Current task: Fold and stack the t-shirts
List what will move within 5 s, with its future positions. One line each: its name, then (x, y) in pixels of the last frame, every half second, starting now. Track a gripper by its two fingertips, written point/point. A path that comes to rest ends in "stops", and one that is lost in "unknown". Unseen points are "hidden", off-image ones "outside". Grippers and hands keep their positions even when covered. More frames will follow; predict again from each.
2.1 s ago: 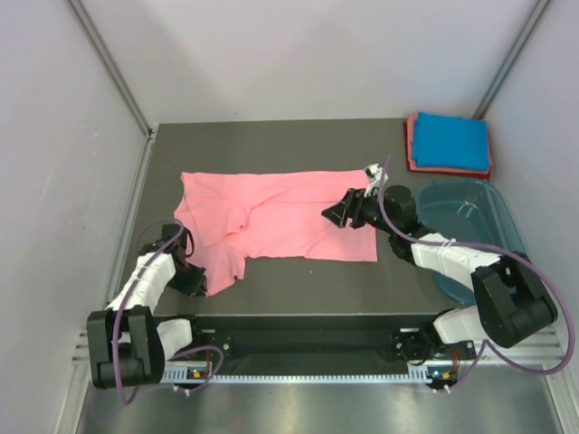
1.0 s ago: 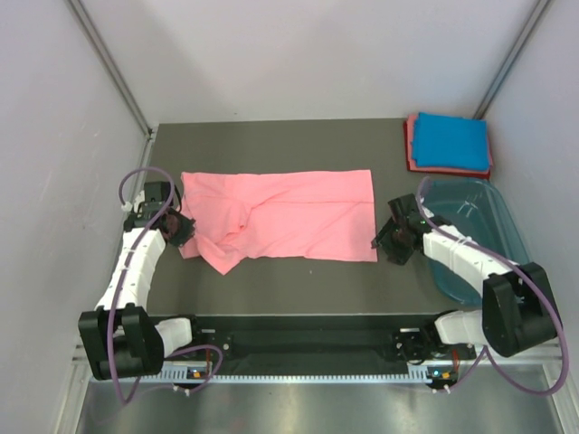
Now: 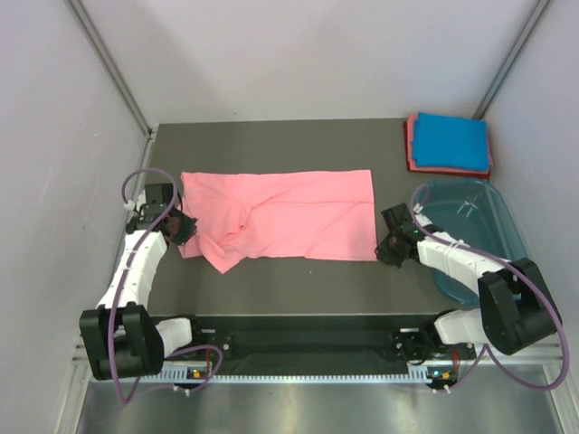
pink t-shirt: (273, 216) (277, 209) (276, 204) stops
robot's left gripper: (194, 231)/(194, 231) (185, 209)/(185, 209) (185, 199)/(185, 199) (187, 194)/(187, 194) (185, 192)/(185, 192) (183, 192)/(183, 192) (181, 187)/(184, 184) (192, 199)/(198, 194) (214, 217)/(220, 210) (215, 218)/(220, 212) (217, 216)/(218, 215)
robot's right gripper: (380, 257)/(380, 257) (380, 227)/(380, 227) (383, 211)/(383, 211) (382, 202)/(382, 202) (374, 196)/(374, 196) (374, 198)/(374, 198) (372, 197)/(378, 199) (370, 204)/(378, 207) (365, 207)/(373, 210) stops

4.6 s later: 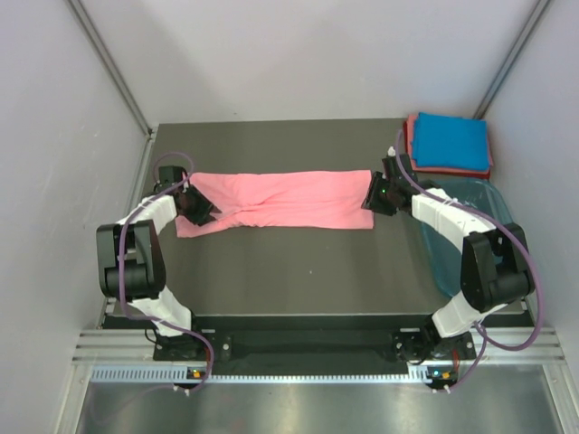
robot's left gripper: (215, 218)/(219, 212) (217, 216)/(218, 215) (212, 218)/(217, 212) (219, 221)/(221, 218) (216, 207)/(216, 207) (224, 190)/(224, 190) (235, 177)/(235, 177) (227, 181)/(231, 179) (193, 225)/(197, 221) (183, 237)/(186, 232) (208, 171)/(216, 167)
robot's right gripper: (363, 206)/(372, 209) (363, 206)/(372, 209) (363, 206)/(372, 209) (363, 206)/(372, 209) (363, 207)/(372, 210) (361, 207)/(370, 210) (360, 209)/(368, 212) (359, 207)/(368, 210) (357, 209)/(366, 212) (368, 223)/(376, 225) (366, 213)/(376, 216)

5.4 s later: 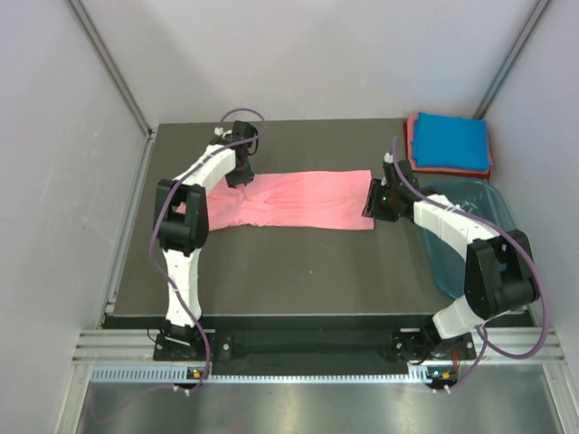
robot's left gripper: (234, 187)/(242, 185) (234, 184)/(239, 183) (236, 185)/(238, 184) (247, 183)/(247, 183) (241, 181)/(244, 181) (189, 212)/(197, 209) (179, 240)/(188, 231) (175, 225)/(175, 225) (168, 227)/(175, 220) (181, 239)/(188, 228) (186, 235)/(188, 232)
robot's right gripper: (364, 214)/(374, 216) (363, 213)/(373, 214) (363, 212)/(373, 214) (363, 210)/(373, 212) (363, 210)/(374, 212) (362, 218)/(373, 220) (364, 223)/(375, 226) (374, 224)/(374, 224) (378, 232)/(378, 232) stops

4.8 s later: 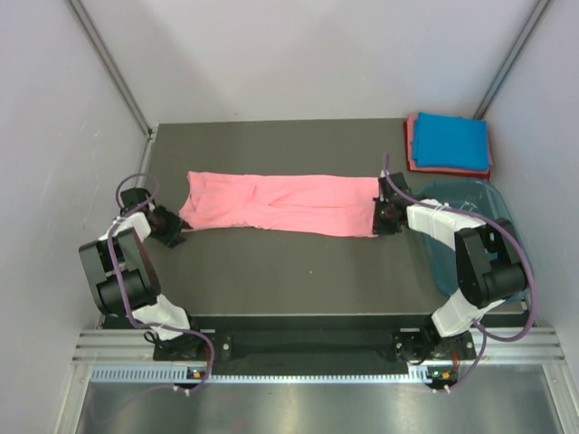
robot's left gripper: (185, 238)/(191, 228) (184, 229)/(184, 229) (178, 232)/(178, 232) (176, 208)/(179, 204) (194, 184)/(200, 179) (192, 182)/(200, 177) (197, 179)/(197, 179) (198, 168)/(198, 168) (206, 156)/(210, 153) (200, 152)/(204, 150) (241, 192)/(241, 192)
robot's right gripper: (375, 232)/(375, 232) (378, 231)/(378, 231) (381, 242)/(381, 242) (378, 242)/(385, 243) (365, 207)/(376, 208) (370, 197)/(384, 199) (380, 197)/(386, 198) (391, 198)/(391, 198) (388, 199)/(393, 200) (388, 191)/(401, 195) (386, 198)/(398, 202)

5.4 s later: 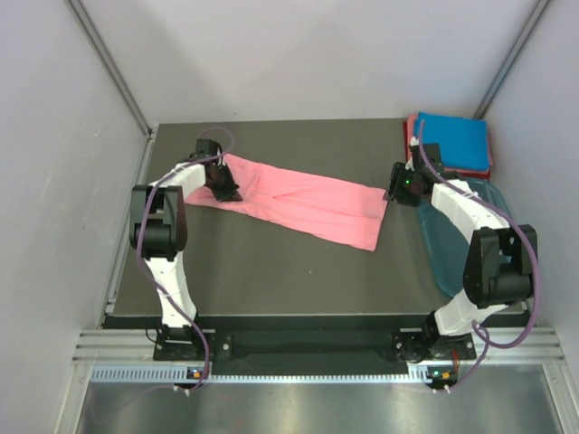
robot's left gripper: (241, 199)/(241, 199) (239, 190)/(239, 190) (239, 210)/(239, 210) (199, 198)/(204, 193) (187, 220)/(194, 209) (187, 213)/(194, 200) (190, 200)/(190, 200) (193, 172)/(193, 172) (195, 159)/(197, 154) (195, 196)/(200, 187) (260, 245)/(269, 238)
robot's right gripper: (386, 198)/(398, 201) (386, 195)/(399, 198) (386, 200)/(400, 204) (377, 207)/(395, 210) (368, 241)/(385, 242) (370, 241)/(380, 243) (373, 245)/(373, 245) (345, 260)/(345, 260) (301, 268)/(311, 274) (344, 229)/(361, 232) (356, 231)/(368, 231)

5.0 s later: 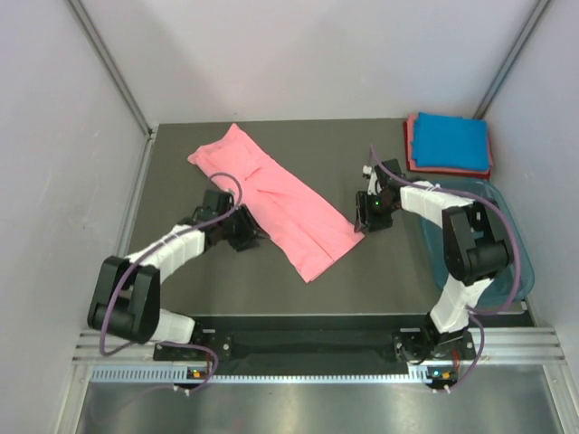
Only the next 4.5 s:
pink t-shirt: (277, 202) (277, 202) (277, 202) (277, 202) (281, 206) (290, 216) stops
robot's left gripper: (259, 243)/(267, 236) (285, 259)/(294, 252) (297, 268)/(306, 262) (299, 270)/(307, 265) (297, 270)/(297, 270) (289, 292)/(291, 291) (273, 251)/(286, 244) (214, 185)/(224, 175) (209, 167)/(215, 161) (210, 155)/(212, 152)
robot's right gripper: (356, 231)/(369, 231) (360, 234)/(363, 234) (361, 235)/(361, 235) (361, 235)/(361, 235) (367, 247)/(367, 247) (365, 270)/(365, 270) (371, 273)/(382, 275) (341, 199)/(359, 198) (327, 195)/(342, 194) (301, 193)/(313, 192)

